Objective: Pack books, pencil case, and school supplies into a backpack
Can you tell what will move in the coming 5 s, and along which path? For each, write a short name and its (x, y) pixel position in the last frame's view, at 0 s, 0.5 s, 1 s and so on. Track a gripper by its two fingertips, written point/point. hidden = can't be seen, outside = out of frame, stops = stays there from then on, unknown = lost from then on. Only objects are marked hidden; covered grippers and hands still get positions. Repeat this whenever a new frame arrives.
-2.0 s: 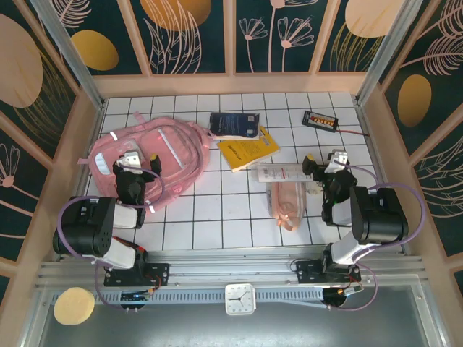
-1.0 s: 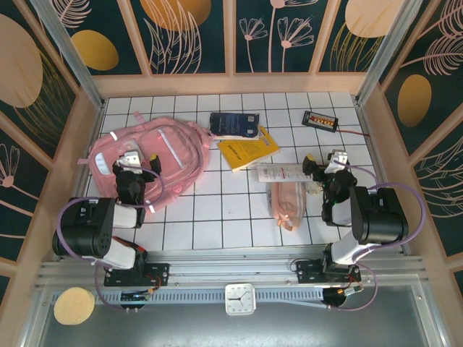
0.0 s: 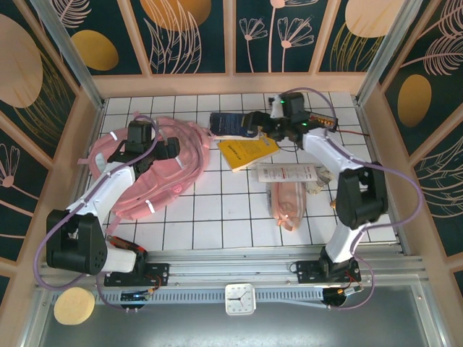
pink backpack: (150, 164) (150, 164) (150, 164) (150, 164) (158, 163) (174, 164) (191, 164) (188, 162) (185, 160) (182, 160) (179, 161)
robot's left gripper: (147, 147)/(172, 143) (144, 162)/(162, 149) (152, 165)/(167, 153) (152, 166)/(168, 155) (148, 165)/(165, 154) (146, 190)/(163, 173) (165, 216)/(176, 196) (153, 183)/(169, 164) (146, 157)/(168, 146) (207, 183)/(228, 192) (205, 193)/(214, 199)
robot's right gripper: (244, 124)/(262, 129) (212, 133)/(227, 137) (205, 135)/(220, 137) (189, 140)/(202, 140) (202, 141)/(204, 141) (246, 138)/(249, 140) (239, 147)/(242, 148) (223, 161)/(226, 162) (218, 183)/(236, 184) (254, 144)/(270, 151) (243, 151)/(250, 144)

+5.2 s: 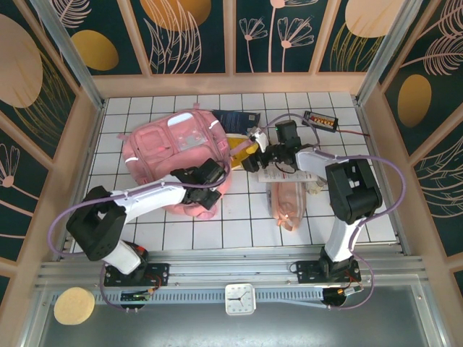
robot's left gripper: (208, 194)/(208, 195) (199, 188)/(199, 189) (197, 188)/(198, 189) (196, 188)/(197, 189) (195, 188)/(195, 188) stops
robot's right gripper: (240, 163)/(246, 151) (229, 168)/(232, 155) (222, 164)/(225, 151) (221, 159)/(224, 147) (221, 157)/(222, 155) (224, 156)/(224, 156) (219, 165)/(219, 165) (226, 159)/(231, 148) (219, 161)/(221, 151) (215, 158)/(216, 153) (217, 158)/(217, 158)

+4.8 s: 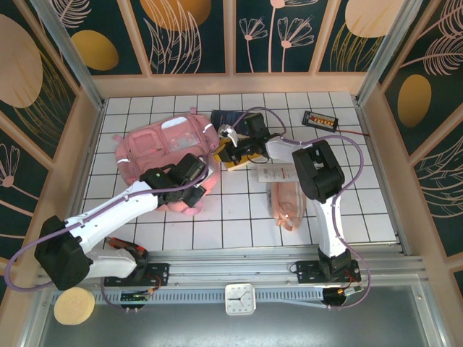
pink backpack: (169, 161) (170, 161) (171, 166) (181, 157) (180, 152) (187, 150) (190, 149) (197, 144) (199, 143) (205, 150) (207, 158)
robot's left gripper: (192, 187)/(193, 188) (194, 188)/(195, 188) (199, 174)/(212, 183) (187, 176)/(211, 190) (200, 192)/(204, 195) (209, 183)/(211, 183) (190, 174)/(215, 184) (193, 179)/(209, 188) (208, 177)/(210, 178) (192, 158)/(215, 163) (220, 154)/(238, 163)
robot's right gripper: (215, 156)/(215, 156) (216, 162)/(216, 162) (217, 168)/(217, 168) (228, 146)/(228, 145) (230, 146)/(230, 146) (223, 168)/(224, 168) (237, 158)/(237, 157) (241, 140)/(242, 139) (234, 164)/(234, 163) (241, 187)/(241, 187) (240, 190)/(240, 189)

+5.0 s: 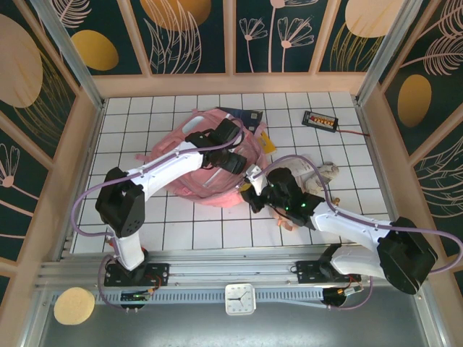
pink backpack: (207, 158) (207, 158) (208, 151) (209, 147) (209, 147) (209, 147) (210, 156) (209, 160) (208, 160) (205, 156) (202, 152)
robot's left gripper: (220, 154)/(238, 163) (224, 164)/(239, 173) (232, 165)/(233, 165) (232, 137)/(232, 137) (234, 138)/(235, 138) (230, 138)/(231, 138) (222, 136)/(222, 136) (216, 144)/(216, 144) (201, 149)/(220, 153) (196, 165)/(217, 173) (186, 146)/(204, 152)
robot's right gripper: (240, 190)/(240, 189) (240, 189)/(241, 188) (242, 186)/(242, 185) (223, 181)/(223, 180) (198, 195)/(199, 195) (170, 200)/(181, 188) (208, 181)/(220, 170) (235, 151)/(246, 157) (228, 141)/(228, 142) (208, 131)/(209, 132) (210, 129)/(211, 129)

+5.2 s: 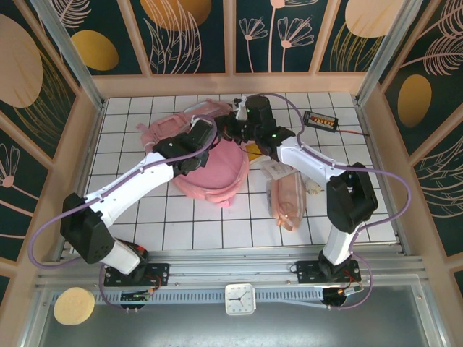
pink backpack: (200, 150) (197, 149) (194, 148) (190, 147) (190, 147) (190, 147) (192, 146) (195, 145) stops
dark blue book: hidden hidden hidden (241, 118) (240, 118) (250, 115) (256, 128) (252, 152) (260, 171) (268, 186) (268, 185)
robot's left gripper: (186, 143)/(194, 146) (176, 147)/(176, 147) (174, 156)/(175, 156) (175, 162)/(175, 162) (175, 163)/(175, 163) (174, 162)/(174, 162) (178, 155)/(178, 155) (191, 142)/(191, 142) (195, 149)/(210, 151) (203, 163)/(218, 169) (204, 162)/(218, 170)
robot's right gripper: (209, 126)/(210, 127) (217, 133)/(225, 140) (260, 113)/(269, 122) (260, 111)/(269, 119) (259, 119)/(264, 123) (266, 118)/(266, 118) (299, 113)/(299, 113) (288, 144)/(288, 145) (289, 165)/(289, 166) (297, 179)/(297, 180) (297, 179)/(297, 180)

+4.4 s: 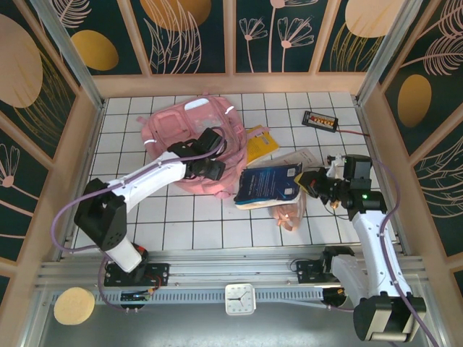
dark blue book: (268, 186) (268, 185) (268, 185) (265, 181) (248, 168) (226, 153) (210, 147) (206, 149) (208, 152) (209, 153) hidden
robot's left gripper: (202, 163)/(217, 169) (203, 164)/(218, 172) (208, 164)/(216, 168) (212, 151)/(212, 151) (212, 142)/(212, 142) (213, 141)/(214, 141) (217, 137)/(217, 137) (212, 141)/(213, 141) (210, 145)/(211, 145) (209, 143)/(209, 143) (187, 149)/(203, 151)
robot's right gripper: (297, 179)/(297, 180) (297, 179)/(297, 180) (296, 179)/(297, 180) (296, 175)/(296, 175) (277, 165)/(277, 165) (253, 146)/(253, 146) (224, 139)/(225, 140) (225, 142)/(233, 150) (266, 130)/(274, 138) (259, 117)/(268, 125) (274, 122)/(284, 127)

